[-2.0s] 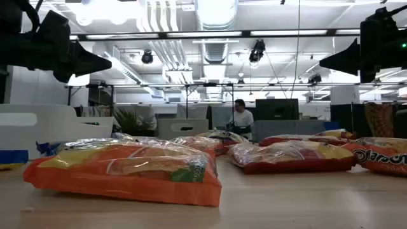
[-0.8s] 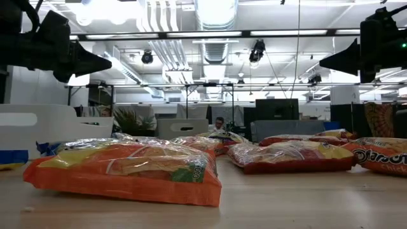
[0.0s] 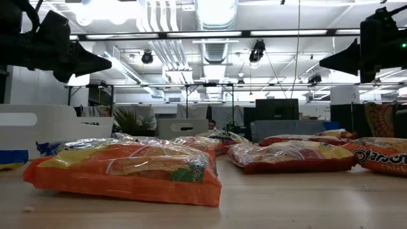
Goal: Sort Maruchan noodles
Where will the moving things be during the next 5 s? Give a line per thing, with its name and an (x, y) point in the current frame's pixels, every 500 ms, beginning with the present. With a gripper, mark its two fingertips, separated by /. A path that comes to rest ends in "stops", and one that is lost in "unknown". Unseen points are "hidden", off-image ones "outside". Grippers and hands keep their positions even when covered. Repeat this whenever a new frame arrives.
robot's left gripper: (112, 66)/(112, 65) (111, 26)/(110, 22) outside outside (190, 21)/(190, 19) (195, 43)/(194, 42) (203, 54)/(203, 54) (196, 62)/(195, 63) (180, 47)/(180, 47) (168, 36)/(167, 36) (168, 36)/(167, 36)
robot's right gripper: (321, 68)/(321, 68) (321, 68)/(321, 68) (321, 68)/(321, 68) (321, 48)/(321, 48) (309, 28)/(309, 28) (307, 42)/(307, 42) (313, 77)/(314, 77) (288, 67)/(294, 73) (278, 74)/(290, 80) (229, 103)/(240, 106) (225, 137)/(235, 134)

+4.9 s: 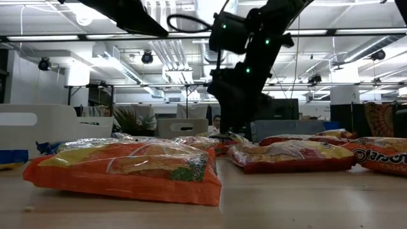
blue and white noodle packet: (222, 139) (221, 139) (227, 116) (232, 93) (244, 89) (265, 114) (274, 130) (275, 135) stops
robot's right gripper: (224, 133)/(235, 131) (229, 145)/(235, 142) (232, 131)/(232, 131) (229, 82)/(229, 82) (268, 77)/(268, 77) (280, 105)/(280, 105) (270, 113)/(275, 114) (263, 108)/(268, 110) (266, 130)/(266, 130) (264, 118)/(264, 118) (265, 81)/(265, 81)

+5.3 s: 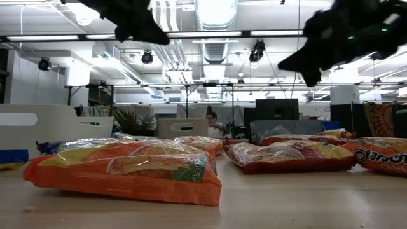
orange noodle packet: (195, 146) (195, 146) (195, 146) (195, 146) (196, 146) (195, 145) (192, 139) (193, 117) (193, 78) (172, 97) (182, 108)
robot's left gripper: (168, 46)/(169, 45) (188, 61)/(189, 60) (169, 98)/(170, 96) (169, 117)/(177, 116) (168, 134)/(185, 135) (174, 144)/(188, 143) (183, 140)/(184, 140) (207, 95)/(207, 95) (202, 56)/(202, 56) (177, 85)/(177, 85) (185, 96)/(185, 96)
robot's right gripper: (280, 62)/(280, 62) (304, 32)/(304, 32) (306, 37)/(306, 37) (306, 41)/(306, 41) (307, 44)/(307, 44) (307, 45)/(307, 45) (307, 44)/(307, 44) (307, 45)/(307, 45) (307, 47)/(307, 47) stops

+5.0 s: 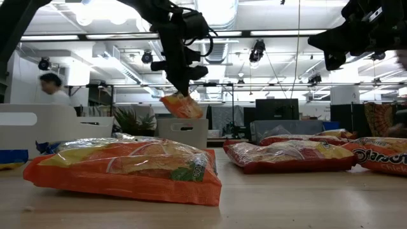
blue and white noodle packet: (90, 150) (90, 150) (90, 150) (90, 150) (90, 150) (90, 150) (99, 145) (141, 117) (204, 75) (218, 67) (225, 73)
robot's left gripper: (185, 96)/(185, 96) (187, 100)/(187, 100) (182, 99)/(187, 101) (174, 88)/(178, 86) (160, 84)/(172, 80) (141, 132)/(152, 139) (142, 147)/(148, 155) (171, 119)/(171, 119) (216, 48)/(216, 48) (230, 39)/(230, 39) (237, 42)/(237, 42)
robot's right gripper: (308, 50)/(308, 50) (306, 51)/(306, 51) (304, 41)/(304, 41) (303, 39)/(303, 39) (303, 39)/(303, 39) (303, 36)/(303, 36) (303, 35)/(303, 35) (303, 35)/(303, 35) (301, 39)/(300, 41) (290, 25)/(279, 38) (295, 39)/(280, 53)

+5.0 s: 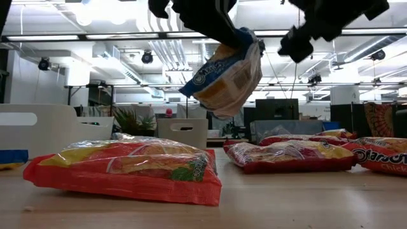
blue and white noodle packet: (225, 73) (237, 58) (240, 54) (247, 67) (255, 80) (274, 72) (293, 75) (299, 95) (295, 106) (294, 116) (297, 118)
robot's left gripper: (237, 42)/(237, 42) (248, 24)/(248, 24) (253, 15)/(253, 15) (248, 19)/(247, 19) (221, 15)/(217, 15) (206, 3)/(204, 1) (188, 8)/(189, 9) (179, 27)/(181, 31) stops
robot's right gripper: (295, 39)/(280, 53) (283, 45)/(266, 59) (274, 38)/(252, 55) (262, 49)/(261, 50) (256, 69)/(256, 69) (286, 55)/(286, 55) (300, 64)/(300, 64) (301, 83)/(301, 83) (300, 97)/(300, 97) (293, 105)/(294, 105) (297, 106)/(305, 106)

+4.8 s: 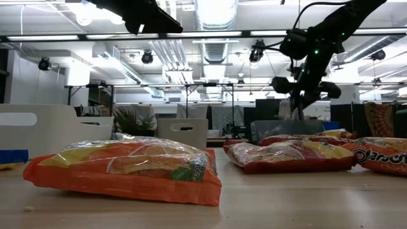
blue and white noodle packet: (294, 116) (301, 120) stops
dark red noodle packet: (304, 143) (304, 143) (304, 143) (304, 143) (304, 143) (304, 143) (304, 143) (304, 143) (316, 142) (316, 137) (315, 135)
robot's left gripper: (179, 27)/(181, 30) (179, 27)/(181, 30) (180, 23)/(183, 24) (195, 25)/(199, 21) (231, 55)/(237, 52) (241, 81)/(248, 74) (246, 87)/(257, 78) (276, 127)/(291, 123) (281, 143)/(295, 140) (284, 145)/(288, 145) (285, 140)/(285, 140)
robot's right gripper: (293, 105)/(298, 105) (297, 100)/(307, 100) (294, 86)/(301, 89) (301, 120)/(302, 121) (329, 131)/(329, 131) (310, 128)/(310, 128) (332, 131)/(332, 131) (335, 133)/(335, 133) (326, 130)/(326, 130) (320, 127)/(320, 127) (293, 100)/(293, 100)

